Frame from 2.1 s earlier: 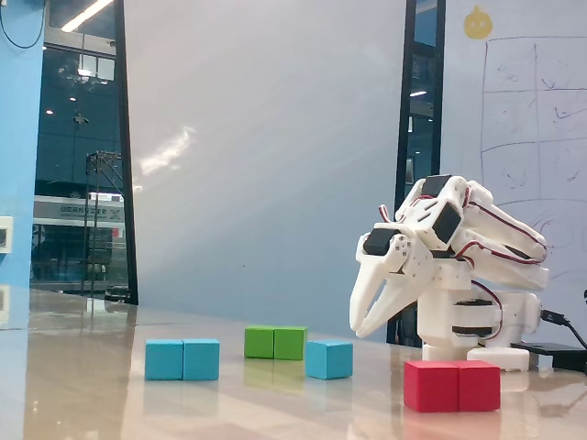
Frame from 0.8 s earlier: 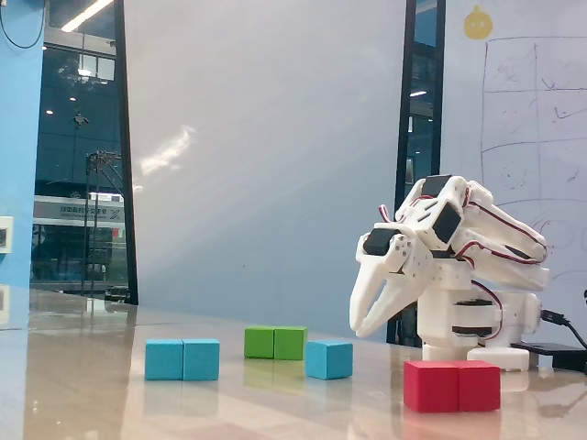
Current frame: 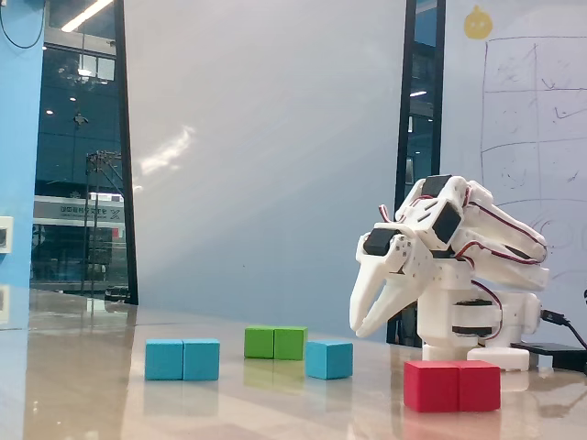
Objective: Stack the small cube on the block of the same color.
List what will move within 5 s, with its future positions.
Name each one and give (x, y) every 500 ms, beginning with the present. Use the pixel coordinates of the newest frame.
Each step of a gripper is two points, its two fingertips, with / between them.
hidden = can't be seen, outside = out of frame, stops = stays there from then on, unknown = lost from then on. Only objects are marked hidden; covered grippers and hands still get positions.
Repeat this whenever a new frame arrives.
gripper: (358, 333)/(358, 333) (358, 333)/(358, 333) (357, 335)/(357, 335) (328, 257)/(328, 257) (336, 263)/(336, 263) (339, 311)/(339, 311) (351, 323)/(323, 316) (355, 331)/(329, 327) (346, 335)/(320, 329) (354, 344)/(306, 337) (346, 346)/(291, 340)

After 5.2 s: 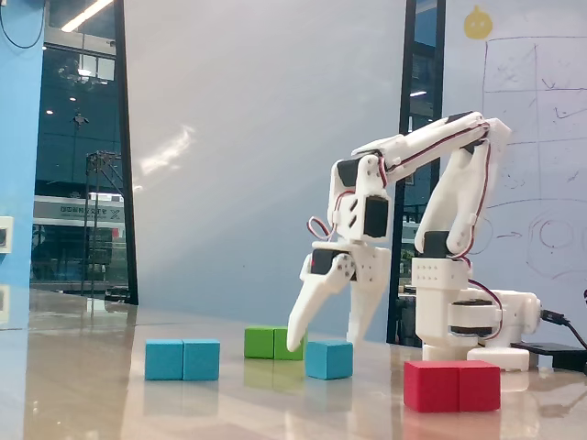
small blue cube: (328, 359) (324, 352) (320, 346) (291, 303) (218, 272) (201, 300) (198, 320) stops
gripper: (345, 358)/(292, 354) (344, 369)/(303, 367) (341, 372)/(316, 370) (305, 301)/(284, 292) (230, 272)/(207, 260) (211, 320)/(185, 315) (212, 331)/(186, 327) (211, 336)/(181, 332) (211, 336)/(173, 331) (183, 325)/(144, 316) (187, 277)/(157, 263)

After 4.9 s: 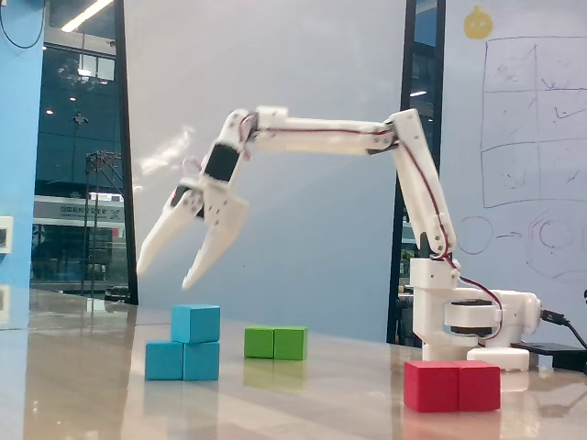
gripper: (178, 289)/(142, 274) (257, 252)/(252, 249) (358, 304)/(351, 297) (364, 334)/(357, 325) (356, 331)/(356, 331) (356, 331)/(356, 331) (360, 332)/(360, 332) (360, 332)/(360, 332) (360, 332)/(360, 332) (348, 330)/(348, 330) (350, 330)/(350, 330)

